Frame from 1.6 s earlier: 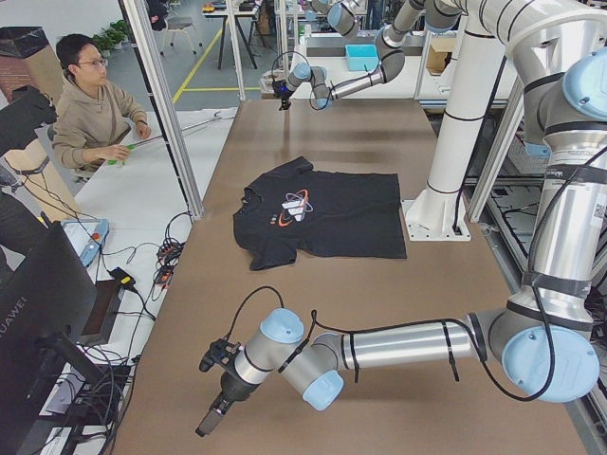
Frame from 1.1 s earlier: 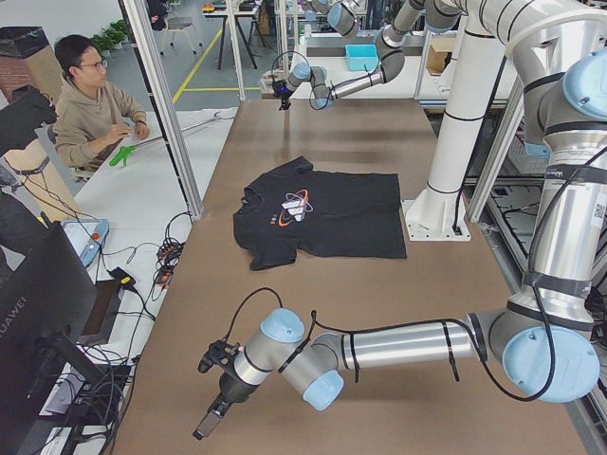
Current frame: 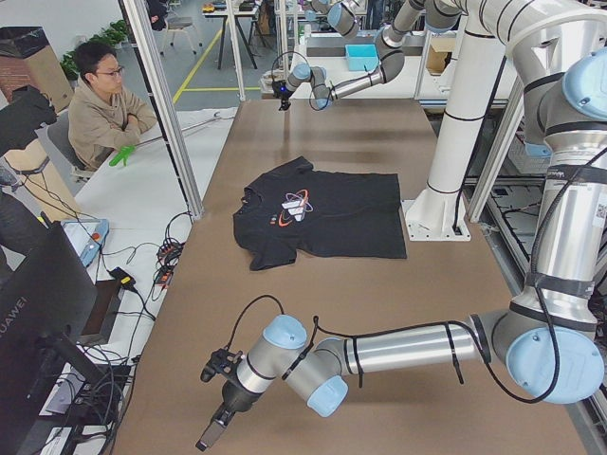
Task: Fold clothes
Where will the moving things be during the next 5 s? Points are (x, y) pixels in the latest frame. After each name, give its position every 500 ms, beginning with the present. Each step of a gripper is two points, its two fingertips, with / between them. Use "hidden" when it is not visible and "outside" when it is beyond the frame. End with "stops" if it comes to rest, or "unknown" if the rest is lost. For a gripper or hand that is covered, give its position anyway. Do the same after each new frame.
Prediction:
left gripper: (202, 451)/(196, 446) (202, 450)/(196, 444) (202, 449)/(196, 442) (201, 445)/(195, 439) (200, 443)/(194, 437) (200, 442)/(194, 436) (199, 441)/(194, 436) (198, 439)/(192, 433) (197, 436)/(191, 430) (199, 435)/(193, 429) (201, 431)/(195, 425)
right gripper: (280, 111)/(285, 111) (277, 121)/(282, 121) (274, 132)/(278, 132) (280, 145)/(284, 146) (286, 151)/(289, 152) (290, 154)/(294, 155) (295, 156)/(299, 157) (298, 157)/(301, 158) (298, 157)/(300, 158) (294, 158)/(296, 159) (286, 160)/(288, 161)

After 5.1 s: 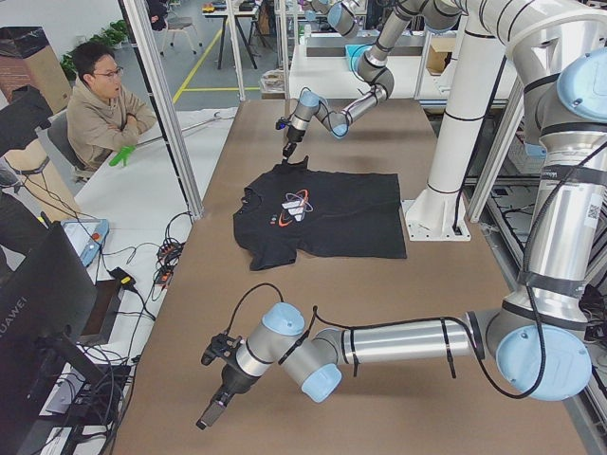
left gripper: (202, 429)/(196, 424) (201, 427)/(196, 422) (201, 426)/(195, 420) (202, 428)/(196, 423) (203, 430)/(197, 424) (202, 428)/(196, 422) (201, 426)/(196, 420) (206, 412)/(200, 407) (214, 389)/(208, 384) (226, 353)/(220, 348) (244, 295)/(238, 292)
right gripper: (284, 161)/(285, 162) (279, 165)/(281, 166) (275, 169)/(277, 170) (278, 171)/(280, 172) (281, 173)/(284, 174) (291, 173)/(294, 174) (301, 174)/(305, 175) (307, 173)/(311, 174) stops

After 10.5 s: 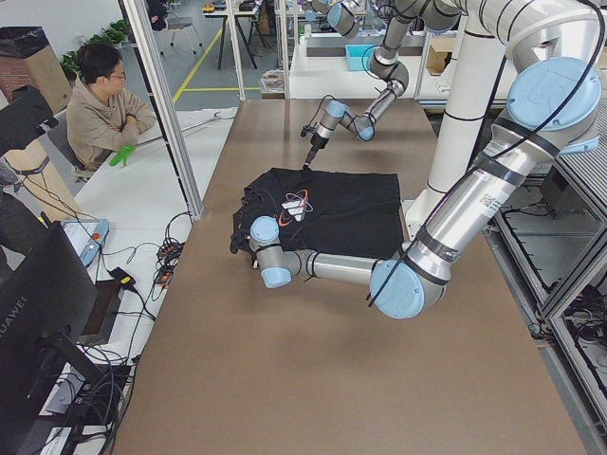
left gripper: (256, 268)/(252, 266) (262, 260)/(259, 258) (269, 249)/(266, 247) (276, 236)/(273, 234) (283, 224)/(280, 222) (289, 225)/(286, 223) (294, 233)/(290, 229) (299, 241)/(294, 236) (311, 240)/(305, 235) (320, 239)/(315, 234) (324, 239)/(319, 234)
right gripper: (303, 169)/(306, 170) (303, 169)/(306, 170) (303, 169)/(306, 170) (303, 169)/(306, 170) (303, 169)/(306, 170) (303, 169)/(306, 170) (303, 169)/(306, 170) (303, 169)/(306, 170) (304, 167)/(308, 168) (315, 167)/(319, 168) (339, 169)/(342, 170)

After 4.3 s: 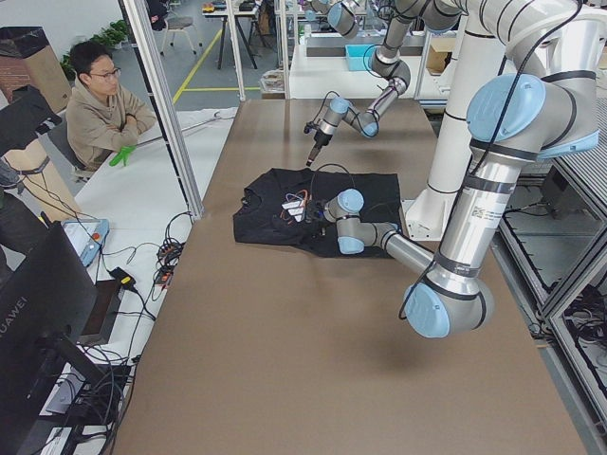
left gripper: (319, 239)/(313, 234) (323, 239)/(317, 234) (327, 239)/(321, 234) (330, 239)/(324, 234) (332, 239)/(326, 234) (333, 238)/(328, 234) (335, 238)/(329, 233) (335, 237)/(330, 233) (338, 237)/(332, 233) (360, 243)/(354, 239) (382, 250)/(376, 246)
right gripper: (305, 166)/(309, 167) (329, 168)/(333, 169) (353, 171)/(357, 172) (373, 173)/(377, 174) (386, 173)/(390, 174) (389, 173)/(393, 174) (392, 173)/(395, 174) (393, 173)/(395, 174) (393, 173)/(395, 174) (390, 173)/(392, 174) (386, 172)/(388, 173)

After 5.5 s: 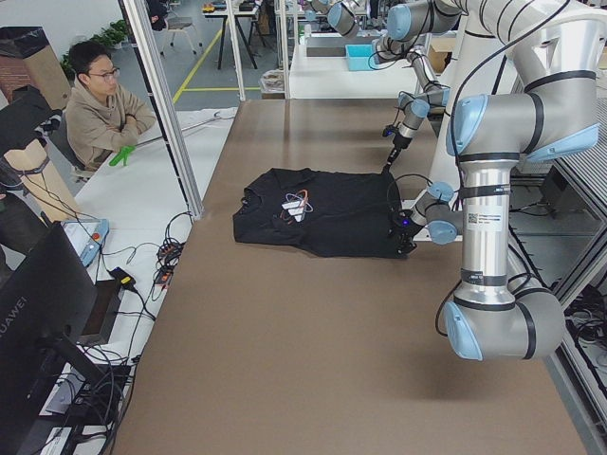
black printed T-shirt: (319, 211) (319, 211) (319, 211) (319, 211) (321, 210) (325, 208) (322, 208) (311, 209) (298, 208) (291, 208) (287, 208)
left gripper: (404, 256)/(397, 252) (406, 256)/(400, 253) (407, 257)/(403, 254) (408, 256)/(406, 254) (408, 246)/(405, 244) (414, 232)/(411, 230) (402, 219)/(399, 217) (372, 208)/(369, 206) (320, 212)/(317, 210) (296, 217)/(293, 215) (283, 220)/(280, 218)
right gripper: (383, 172)/(385, 173) (383, 171)/(385, 172) (383, 171)/(385, 172) (383, 170)/(385, 171) (386, 162)/(387, 162) (388, 153)/(390, 154) (381, 148)/(383, 149) (363, 145)/(365, 146) (324, 138)/(326, 139) (304, 137)/(306, 137) (293, 136)/(295, 136)

